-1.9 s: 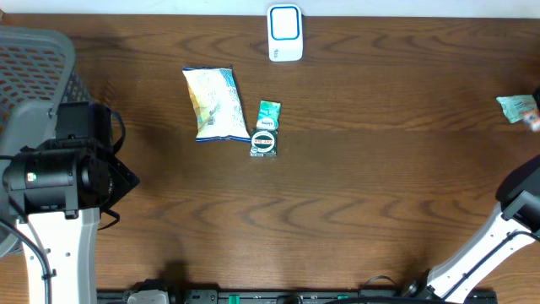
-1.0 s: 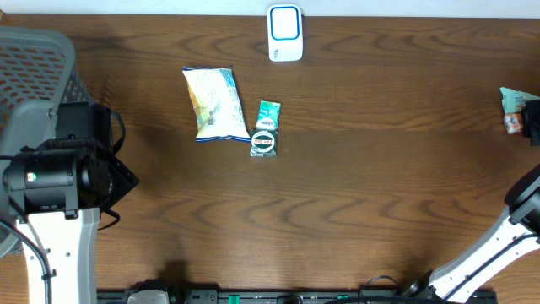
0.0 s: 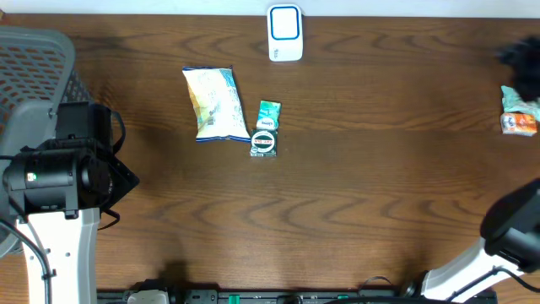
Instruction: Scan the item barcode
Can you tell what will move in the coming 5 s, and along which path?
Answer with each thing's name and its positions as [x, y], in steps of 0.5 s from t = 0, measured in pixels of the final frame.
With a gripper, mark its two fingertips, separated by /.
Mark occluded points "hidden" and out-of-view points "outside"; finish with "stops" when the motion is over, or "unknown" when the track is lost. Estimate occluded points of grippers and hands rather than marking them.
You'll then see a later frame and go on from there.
teal tissue pack: [268, 115] [268, 115] [268, 115] [275, 119] [293, 125] [298, 126] [303, 126] [305, 125] [307, 124] hidden hidden
robot's right gripper: [488, 47]/[503, 72] [331, 57]/[343, 60] [263, 94]/[263, 94] [278, 115]/[278, 115] [299, 118]/[310, 115] [289, 119]/[304, 116] [300, 123]/[300, 123] [303, 116]/[303, 116] [302, 106]/[312, 106] [286, 117]/[305, 114] [293, 126]/[311, 123]

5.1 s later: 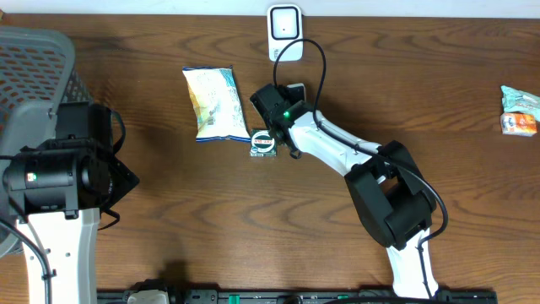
teal tissue pack: hidden hidden [289, 106] [303, 128] [317, 131] [317, 131] [317, 131] [315, 129] [315, 112] [321, 91] [323, 76]
robot's right gripper: [294, 127]/[312, 124] [304, 128]/[304, 128] [290, 108]/[290, 108] [300, 133]/[300, 133] [333, 135]/[339, 140] [320, 124]/[335, 131] [316, 128]/[327, 132] [318, 129]/[318, 129] [327, 97]/[327, 97] [326, 89]/[326, 89] [326, 76]/[326, 76]

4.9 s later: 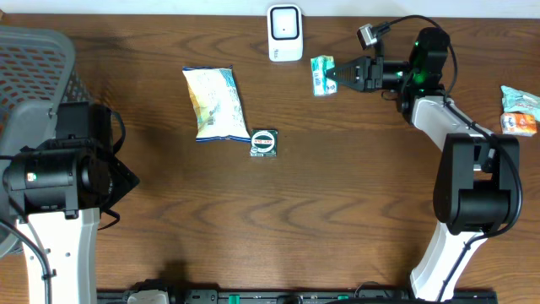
teal tissue pack: [324, 75] [314, 79] [308, 78] [292, 69] [288, 57] hidden hidden hidden [285, 25] [284, 19] [289, 7]
robot's right gripper: [328, 75]/[328, 75] [317, 79]/[317, 79] [316, 79]/[316, 79] [288, 76]/[288, 76] [307, 56]/[307, 56] [328, 60]/[328, 60] [314, 43]/[314, 43] [294, 11]/[294, 11] [287, 25]/[287, 25] [289, 18]/[289, 18] [293, 12]/[293, 12]

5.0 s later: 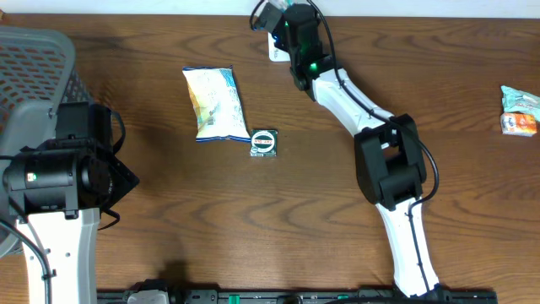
teal tissue pack: [289, 7] [300, 5] hidden hidden [521, 104] [536, 132] [534, 146] [533, 160] hidden [533, 160] [533, 160]
robot's right gripper: [292, 12]/[292, 12] [296, 10]/[296, 10] [310, 5]/[310, 5] [462, 10]/[462, 10] outside outside outside [520, 109]/outside [427, 66]/[442, 85] [291, 94]/[317, 97] [242, 124]/[281, 119]

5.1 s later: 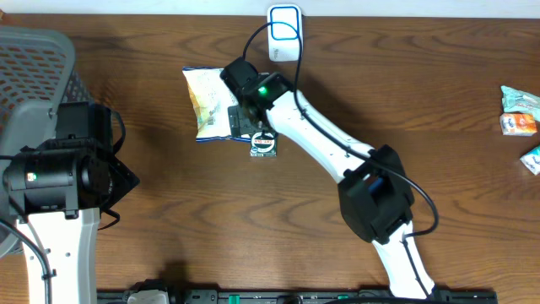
dark green box with round label: [263, 143] [263, 143] [264, 143] [269, 144] [283, 142] [284, 143] [284, 139] [283, 120] hidden hidden hidden
robot's right gripper: [241, 126]/[279, 122] [251, 133]/[279, 131] [251, 135]/[280, 133] [256, 141]/[281, 140] [269, 140]/[296, 142] [272, 144]/[294, 145] [274, 143]/[292, 142] [270, 73]/[291, 70] [273, 2]/[294, 0] [272, 2]/outside [278, 5]/[298, 1]

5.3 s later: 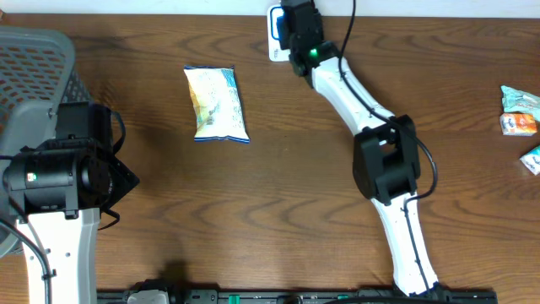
dark green box with round label: hidden [453, 63] [463, 96] [470, 117] [470, 117] [470, 117] hidden [503, 148] stops
robot's right gripper: [290, 18]/[309, 14] [410, 26]/[434, 27] [478, 88]/[517, 98] [463, 83]/[482, 92] [451, 84]/[451, 84] [452, 105]/[453, 106] [481, 134]/[486, 136] [414, 88]/[431, 101] [297, 81]/[319, 84] [222, 106]/[252, 97] [220, 127]/[233, 121]

